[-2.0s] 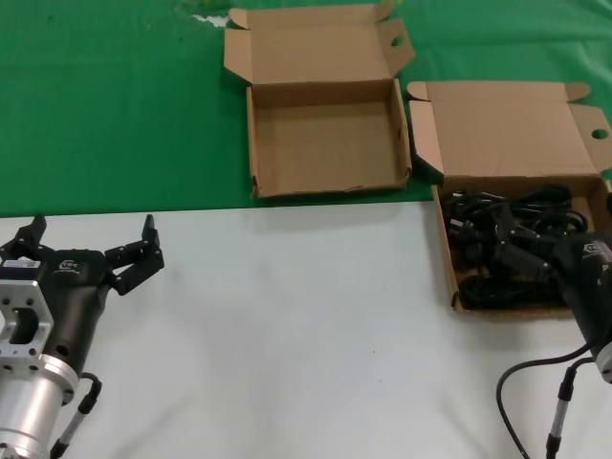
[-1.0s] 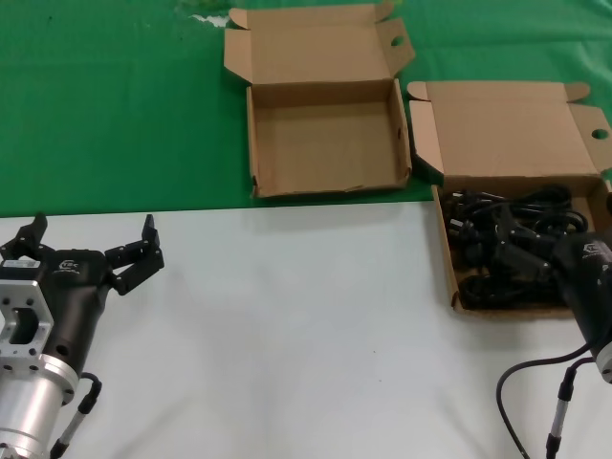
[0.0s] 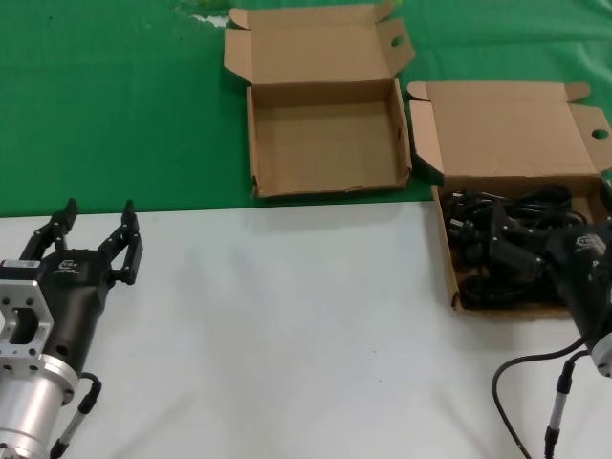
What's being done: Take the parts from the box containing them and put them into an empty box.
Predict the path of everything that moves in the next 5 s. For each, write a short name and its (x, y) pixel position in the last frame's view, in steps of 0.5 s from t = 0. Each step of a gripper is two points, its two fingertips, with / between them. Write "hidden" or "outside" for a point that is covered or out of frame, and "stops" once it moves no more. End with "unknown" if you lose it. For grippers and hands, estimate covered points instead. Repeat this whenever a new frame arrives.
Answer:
bundled black power cord: (520, 235) (520, 235) (520, 235) (520, 235) (520, 235) (520, 235) (520, 236) (522, 237) (524, 231) (521, 191) (482, 139)
robot's left gripper: (66, 205)/(132, 206) (89, 201)/(113, 201) (97, 200)/(105, 200) stops
robot's right gripper: (502, 205)/(604, 188) (473, 230)/(559, 178) (498, 250)/(547, 163) (546, 279)/(550, 183) (560, 284)/(553, 193) (552, 277)/(547, 197) (547, 274)/(543, 213) (546, 262)/(544, 236) (548, 246)/(548, 236) (545, 199)/(545, 190) (493, 143)/(493, 134)

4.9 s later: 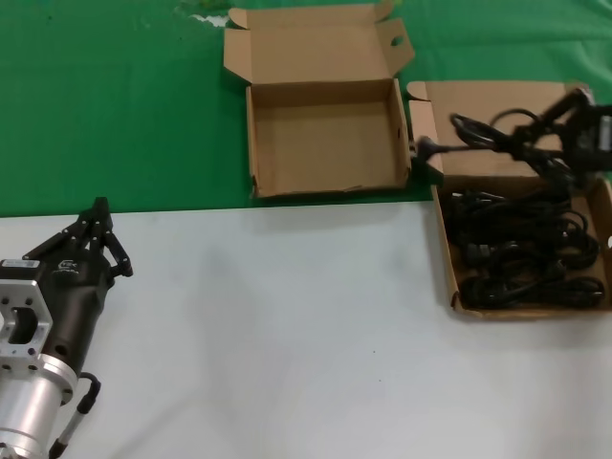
bundled black power cord: (499, 144) (413, 117) (346, 117) (341, 119) (336, 121) (338, 126) (340, 131) stops
robot's left gripper: (98, 200)/(104, 200) (98, 200)/(104, 200) (98, 200)/(104, 200) (98, 200)/(104, 200) (98, 200)/(104, 200) (98, 200)/(104, 200) (98, 200)/(104, 200) (98, 200)/(104, 200) (96, 200)/(106, 200) (81, 202)/(119, 202) (62, 206)/(135, 207)
robot's right gripper: (509, 152)/(509, 143) (424, 125)/(424, 117) (354, 124)/(353, 115) (326, 127)/(326, 119) (330, 126)/(329, 118) (330, 134)/(329, 113) (339, 127)/(338, 75) (343, 104)/(347, 24) (339, 120)/(354, 30) (340, 144)/(380, 64) (364, 165)/(427, 101)

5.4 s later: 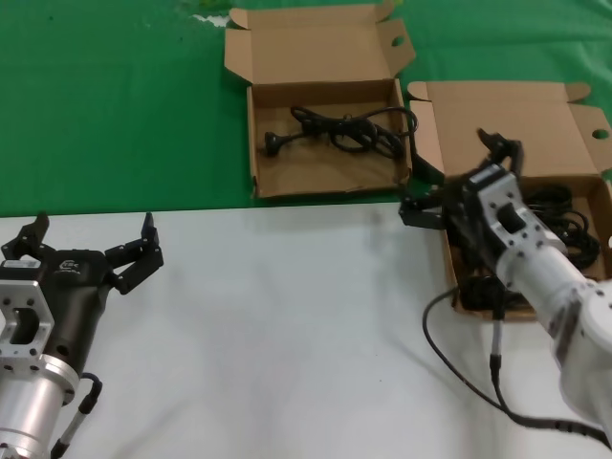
robot's right gripper: (399, 181)/(476, 133) (457, 198)/(549, 171) (503, 208)/(604, 196) stops

